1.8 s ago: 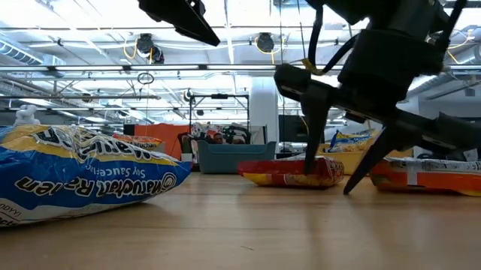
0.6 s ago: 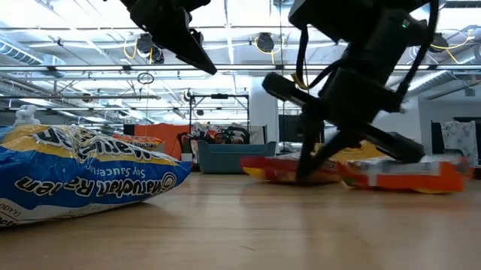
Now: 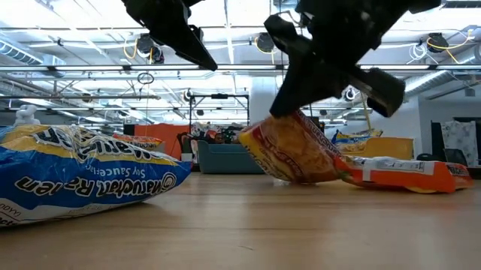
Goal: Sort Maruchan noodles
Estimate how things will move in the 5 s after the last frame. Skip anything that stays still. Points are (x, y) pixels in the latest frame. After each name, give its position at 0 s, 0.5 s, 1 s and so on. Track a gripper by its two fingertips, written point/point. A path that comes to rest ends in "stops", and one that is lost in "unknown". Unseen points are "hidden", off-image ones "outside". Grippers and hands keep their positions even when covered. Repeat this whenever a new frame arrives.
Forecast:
red roast beef ramen packet: (292, 147) (292, 145) (293, 145) (291, 140) (291, 129) (284, 113) (255, 90) (233, 95) (217, 109) (207, 102) (207, 102)
orange chicken ramen packet: (403, 174) (404, 174) (404, 174) (406, 174) (410, 174) (414, 174) stops
robot's left gripper: (216, 70)/(208, 63) (250, 92)/(242, 96) (267, 118)/(255, 138) (274, 134)/(263, 150) (278, 135)/(273, 143) (270, 105)/(269, 109) (243, 86)/(249, 87) (225, 91)/(233, 90) (212, 107)/(222, 105) (205, 89)/(212, 87) (205, 92)/(214, 91)
robot's right gripper: (277, 109)/(277, 109) (275, 98)/(275, 98) (275, 98)/(275, 98) (272, 100)/(272, 100) (266, 94)/(266, 94) (274, 48)/(269, 40) outside outside outside stops

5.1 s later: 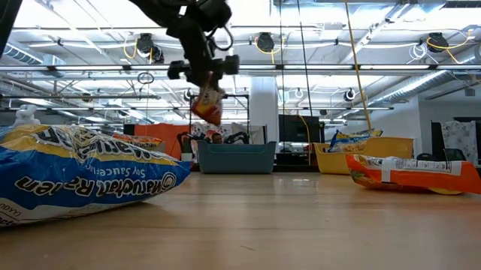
red roast beef ramen packet: (208, 103) (210, 117) (213, 131) hidden hidden hidden hidden hidden hidden hidden hidden
robot's left gripper: (209, 89)/(218, 89) (212, 101)/(221, 101) (208, 112)/(219, 111) (207, 118)/(224, 117) (202, 78)/(215, 85) (184, 85)/(198, 89) (204, 131)/(218, 137) (188, 161)/(199, 175) (186, 150)/(195, 169) (177, 156)/(186, 175) (172, 164)/(176, 174)

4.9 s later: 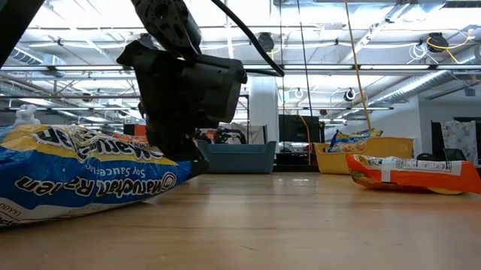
red and yellow ramen packet: hidden hidden (143, 164) (164, 148) (184, 94) (189, 32) (191, 6) (197, 3) (213, 27) (231, 58) (228, 98)
robot's left gripper: (171, 162)/(177, 175) (175, 165)/(177, 171) (186, 155)/(188, 159) (197, 127)/(197, 127) (210, 57)/(210, 57) outside outside outside outside (250, 15)/(251, 15) (234, 77)/(234, 77)

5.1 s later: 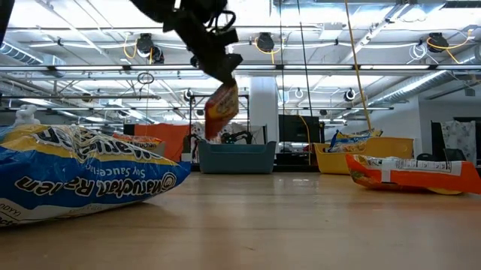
red and yellow ramen packet: (222, 109) (216, 120) (218, 119) (217, 128) (216, 134) (216, 134) (236, 138) (240, 147) stops
robot's left gripper: (232, 84)/(232, 84) (224, 97)/(224, 97) (225, 95)/(225, 95) (222, 100)/(228, 101) (201, 101)/(209, 103) (199, 123)/(207, 123) (230, 114)/(236, 112) (247, 113)/(252, 110) (251, 130)/(256, 130) (221, 125)/(227, 129) (245, 131)/(250, 132)

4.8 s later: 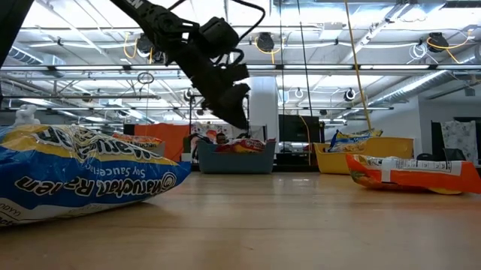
orange chicken ramen packet: (415, 174) (415, 174) (415, 174) (415, 174) (415, 174) (415, 174) (415, 175) (416, 175) (418, 175) (425, 175) (432, 165)
robot's left gripper: (242, 127)/(247, 128) (233, 142)/(238, 145) (217, 124)/(222, 128) (220, 81)/(223, 81) (222, 59)/(224, 58) outside outside outside outside outside outside
robot's right gripper: outside outside outside outside outside outside (338, 130)/(330, 130) (350, 164)/(341, 159) (351, 164)/(344, 160) (365, 180)/(358, 175) (367, 166)/(366, 166)

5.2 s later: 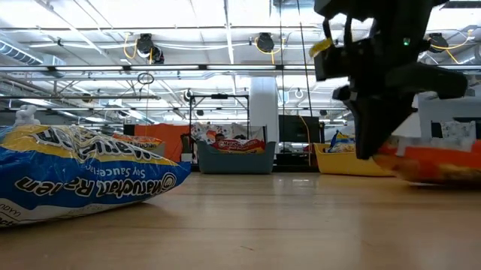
orange chicken ramen packet: (434, 160) (377, 147) (329, 127) (276, 117) (257, 168) (256, 172) (256, 172) (254, 172) (248, 171) (242, 170) (229, 156)
robot's left gripper: outside (196, 24)/(197, 17) (200, 72)/(201, 68) (205, 55)/(205, 47) (207, 64)/(208, 54) (203, 85)/(205, 82) (208, 84)/(211, 81) (224, 68)/(227, 59) (223, 69)/(227, 60) (219, 76)/(221, 69) (214, 81)/(218, 75)
robot's right gripper: (363, 151)/(363, 151) (310, 115)/(310, 115) (282, 78)/(282, 78) (263, 47)/(263, 47) (250, 36)/(250, 36) (277, 85)/(276, 86) (316, 143)/(315, 147) (319, 167)/(318, 169) (301, 176)/(301, 180) (293, 174)/(293, 174) (271, 128)/(271, 128)

